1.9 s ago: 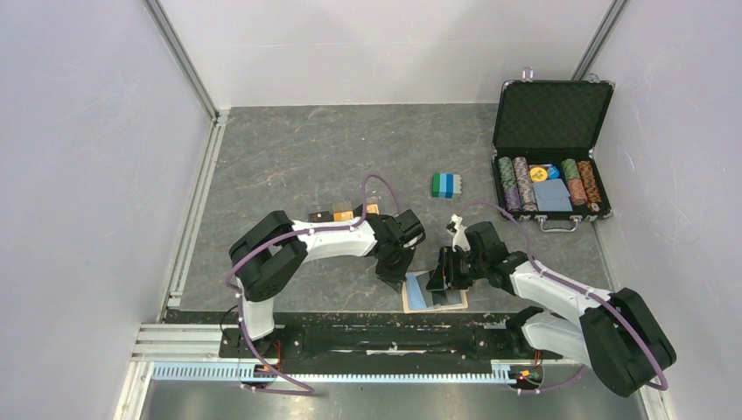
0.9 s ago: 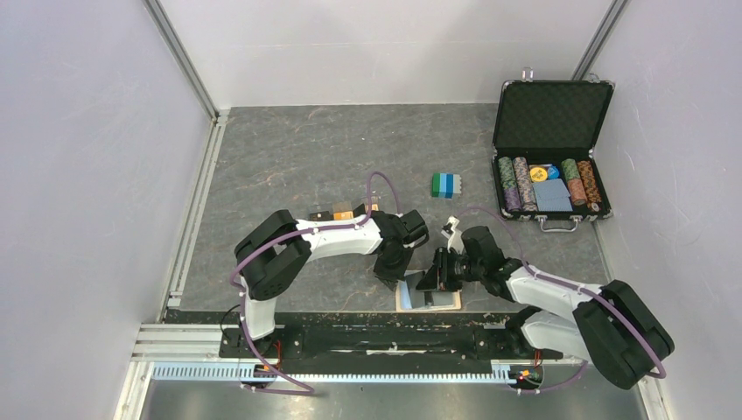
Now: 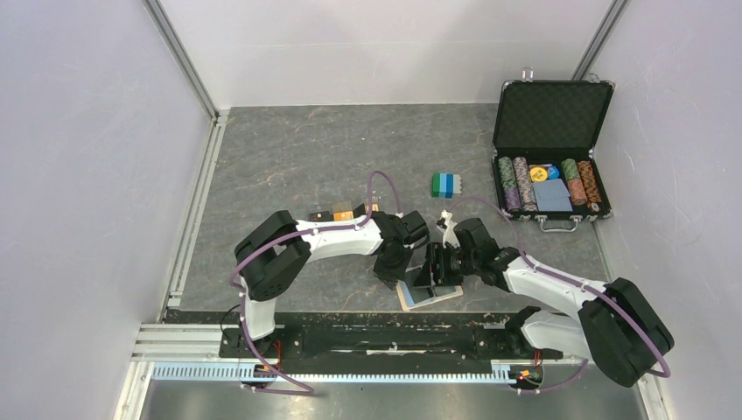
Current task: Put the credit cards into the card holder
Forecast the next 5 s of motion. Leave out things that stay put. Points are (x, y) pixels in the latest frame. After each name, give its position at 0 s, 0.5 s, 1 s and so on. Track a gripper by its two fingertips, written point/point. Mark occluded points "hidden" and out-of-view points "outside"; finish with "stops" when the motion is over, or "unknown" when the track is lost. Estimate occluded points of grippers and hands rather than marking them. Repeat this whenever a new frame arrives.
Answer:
tan card holder with blue sleeves: (428, 287) (419, 285) (411, 283) (405, 282) stops
black credit card: (419, 285) (409, 284) (400, 282) (394, 281) stops
robot's left gripper: (394, 287)/(394, 287) (394, 287)/(394, 287) (384, 282)/(384, 282) (381, 272)/(386, 274) (394, 279)/(395, 279) (393, 280)/(393, 280) (381, 275)/(390, 276) (383, 273)/(389, 272) (378, 274)/(385, 272) (381, 276)/(386, 275) (386, 270)/(395, 270)
robot's right gripper: (414, 284)/(428, 284) (424, 290)/(428, 290) (410, 290)/(413, 290) (403, 279)/(413, 278) (415, 281)/(427, 278) (419, 281)/(431, 278) (420, 277)/(429, 274) (408, 278)/(408, 278) (405, 287)/(405, 287) stops

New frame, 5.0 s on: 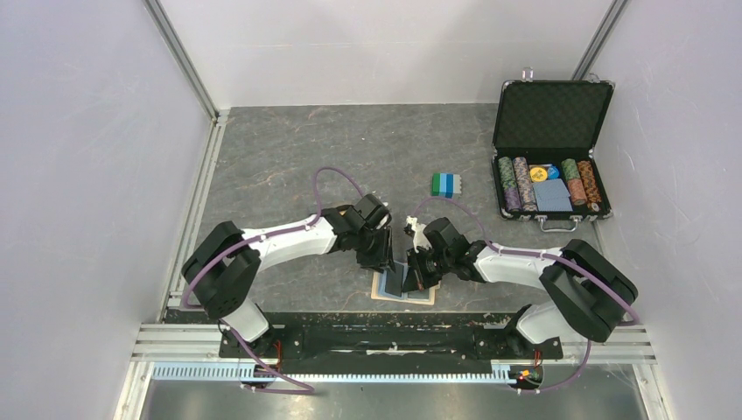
black credit card: hidden hidden hidden hidden (359, 216) (359, 216) (359, 216) (356, 216) (354, 211) (371, 223) (405, 261)
robot's left gripper: (386, 271)/(394, 270) (395, 272)/(395, 272) (408, 274)/(417, 274) (411, 274)/(423, 274) (368, 238)/(379, 233) (341, 219)/(354, 214) (330, 213)/(344, 210) (327, 222)/(341, 219) (326, 227)/(339, 224) (338, 242)/(348, 240) (371, 275)/(380, 276)
robot's right gripper: (403, 289)/(403, 289) (405, 283)/(405, 283) (426, 259)/(426, 259) (429, 257)/(431, 257) (410, 243)/(420, 241) (377, 213)/(389, 210) (361, 217)/(372, 215) (363, 220)/(363, 220) (360, 213)/(360, 213) (374, 206)/(374, 206) (413, 263)/(413, 263)

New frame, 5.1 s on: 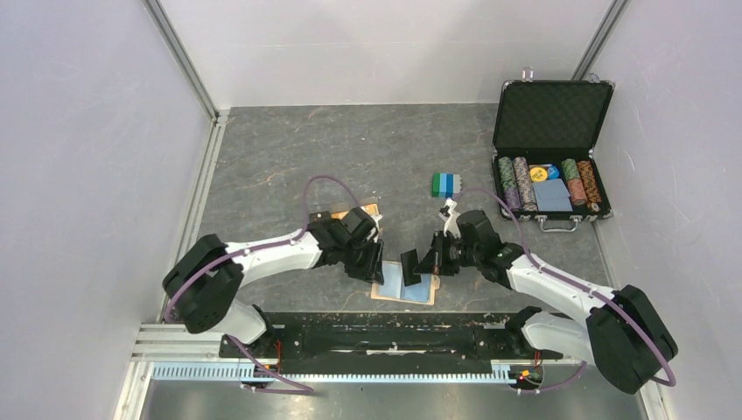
black credit card: (410, 267) (410, 275) (409, 279) (407, 281) (409, 280) (413, 281) (408, 283) (406, 279) (403, 277) (399, 276) (395, 275)
robot's right gripper: (415, 270)/(415, 270) (415, 278)/(415, 278) (415, 283)/(415, 283) (413, 286)/(413, 286) (412, 284)/(412, 284) (417, 285)/(417, 285) (413, 286)/(413, 286) (412, 282)/(412, 282) (408, 280)/(408, 280) (402, 280)/(402, 280) (397, 277)/(402, 278)

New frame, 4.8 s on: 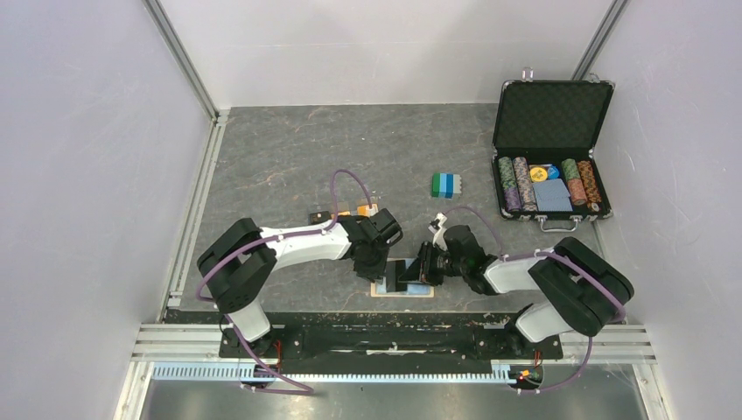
robot's left gripper: (376, 280)/(381, 281) (377, 280)/(383, 280) (373, 279)/(381, 279) (358, 272)/(371, 271) (368, 278)/(376, 276) (363, 269)/(377, 267) (347, 223)/(358, 218) (352, 226)/(360, 224) (364, 224)/(364, 224) stops
robot's right gripper: (400, 278)/(402, 279) (389, 276)/(396, 278) (386, 278)/(390, 280) (385, 276)/(398, 276) (386, 280)/(390, 280) (383, 273)/(395, 272) (376, 242)/(391, 242) (378, 217)/(392, 219) (381, 224)/(385, 225) stops

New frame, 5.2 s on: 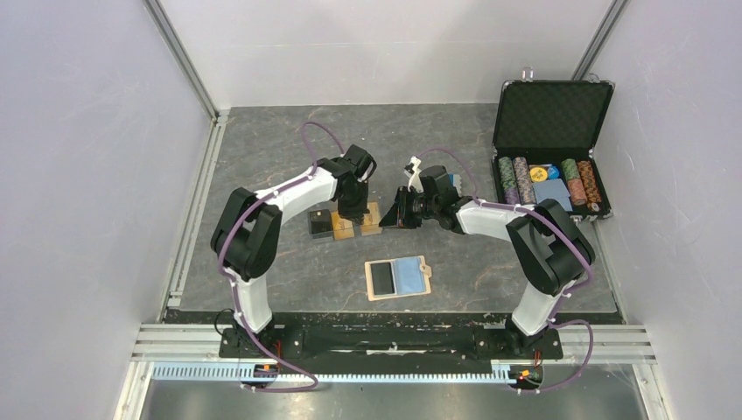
gold credit card: (369, 216) (369, 216) (369, 216) (369, 215) (369, 210) (367, 197) (366, 236) (376, 258) (386, 266) (391, 270) (392, 272)
robot's left gripper: (363, 222)/(363, 222) (367, 216)/(369, 216) (364, 221)/(366, 220) (376, 212)/(377, 212) (374, 219)/(374, 219) (367, 199)/(367, 199) (360, 251)/(360, 251) (380, 270)/(380, 270) (389, 275)/(389, 275) stops
robot's right gripper: (381, 224)/(383, 225) (381, 225)/(383, 225) (381, 225)/(383, 225) (381, 225)/(383, 225) (381, 225)/(383, 225) (382, 217)/(393, 219) (417, 255)/(434, 257) (422, 273)/(431, 275) (423, 281)/(429, 283) stops

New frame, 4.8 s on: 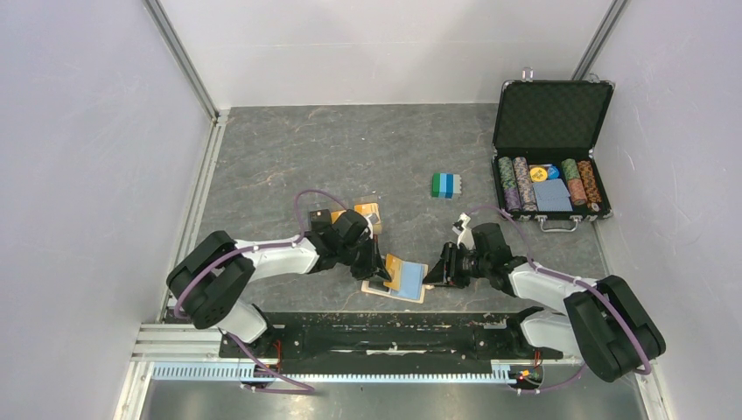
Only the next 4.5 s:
gold credit card: (392, 271) (393, 274) (396, 276) (400, 278) (399, 281) (402, 281) (406, 282) stops
robot's left gripper: (390, 279)/(390, 279) (390, 281)/(390, 281) (392, 283)/(392, 283) (397, 287)/(400, 287) (382, 286)/(401, 288) (384, 283)/(399, 285) (401, 286)/(415, 289) (398, 276)/(415, 279) (359, 273)/(377, 271) (359, 278)/(374, 274)

